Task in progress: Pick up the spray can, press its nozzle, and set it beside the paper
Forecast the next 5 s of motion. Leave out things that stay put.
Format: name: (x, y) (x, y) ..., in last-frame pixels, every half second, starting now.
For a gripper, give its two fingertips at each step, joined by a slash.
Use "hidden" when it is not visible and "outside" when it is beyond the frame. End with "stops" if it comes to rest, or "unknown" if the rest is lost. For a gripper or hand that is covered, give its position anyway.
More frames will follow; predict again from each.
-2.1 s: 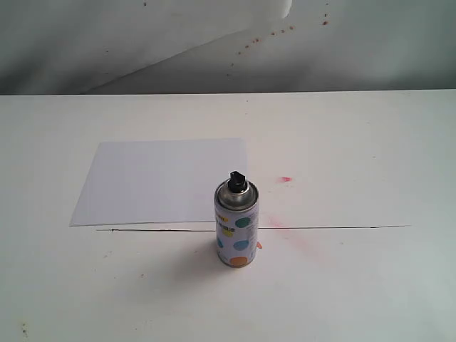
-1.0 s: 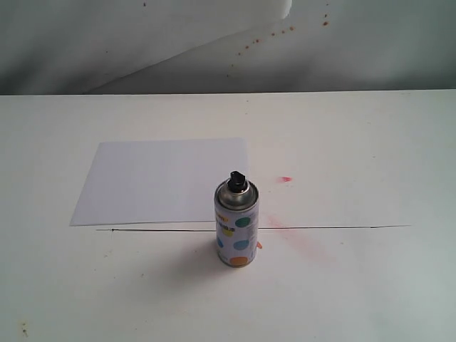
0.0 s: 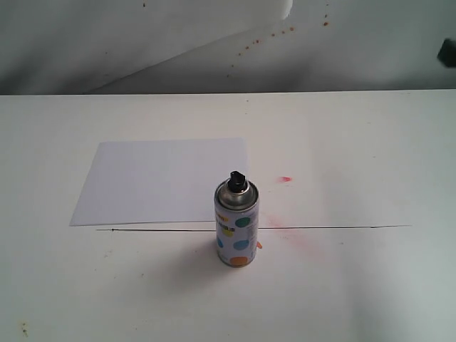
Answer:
right gripper: (440, 56)/(445, 43) (420, 113)/(423, 104) (380, 170)/(383, 164) (358, 227)/(360, 220) (341, 264)/(361, 244) (328, 276)/(369, 244) (295, 268)/(338, 229) (252, 257)/(291, 215) (224, 247)/(262, 205) (224, 240)/(264, 200) (224, 236)/(266, 198)

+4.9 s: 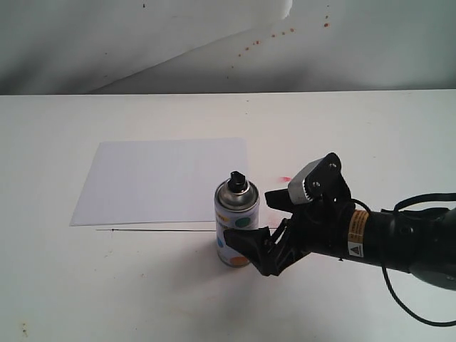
spray can with colored dots: (237, 222) (237, 222) (237, 222) (237, 222) (237, 221) (239, 215) (242, 212) (242, 212) (243, 212) (247, 211) (247, 210)
right gripper: (224, 236)/(266, 198) (224, 237)/(266, 199) (224, 239)/(265, 203) (222, 235)/(264, 199) (222, 230)/(263, 192) (214, 213)/(251, 169) (216, 242)/(251, 199) (207, 219)/(244, 181) (209, 220)/(245, 181) (211, 217)/(248, 178) (219, 237)/(254, 198)

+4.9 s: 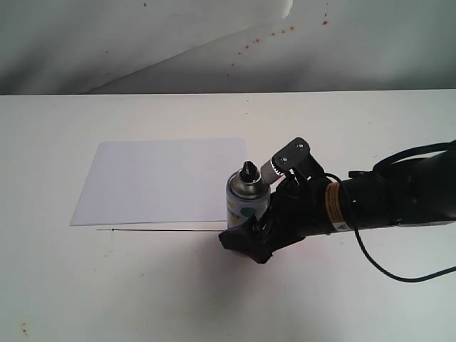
spray can with colored dots: (248, 210) (246, 210) (249, 201) (275, 158) (286, 131) (277, 129) (273, 141) (277, 172) (254, 142) (236, 163) (237, 170)
right gripper: (219, 239)/(254, 199) (218, 228)/(250, 195) (222, 211)/(252, 184) (248, 168)/(276, 145) (260, 143)/(288, 122) (252, 144)/(281, 123) (250, 157)/(278, 136) (257, 186)/(283, 164) (240, 156)/(257, 137) (229, 178)/(241, 160) (231, 186)/(241, 168)

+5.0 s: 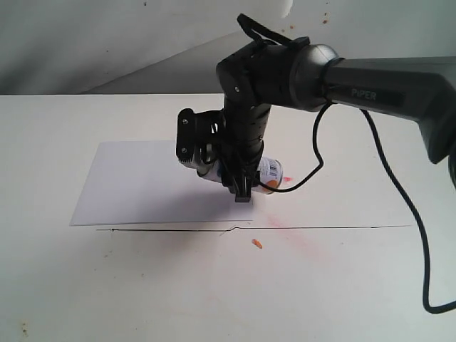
spray can with colored dots: (237, 170) (234, 163) (232, 165) (233, 162) (240, 149) (232, 171) (239, 172) (238, 172) (240, 172) stops
right gripper: (231, 186)/(241, 168) (227, 180)/(239, 161) (223, 180)/(237, 161) (224, 175)/(238, 157) (232, 165)/(244, 146) (228, 190)/(237, 170) (233, 191)/(242, 170) stops
left gripper: outside outside outside outside (56, 97)/(59, 91) (98, 85)/(100, 79) (140, 140)/(143, 133) (170, 166)/(172, 160) (180, 170)/(181, 163) (185, 167)/(186, 161) (179, 163)/(181, 157)

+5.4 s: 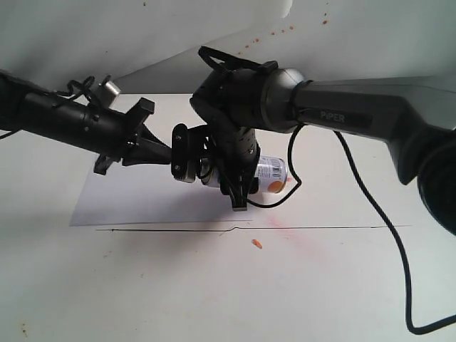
spray can with colored dots: (242, 172) (261, 121) (281, 71) (316, 75) (326, 93) (324, 99) (323, 110) stops
right gripper: (234, 191)/(244, 170) (253, 141)/(261, 119) (272, 91)/(279, 68) (295, 87)/(319, 75) (300, 99)/(333, 95) (301, 102)/(331, 99) (304, 110)/(331, 107) (300, 85)/(328, 82) (299, 69)/(326, 68) outside outside

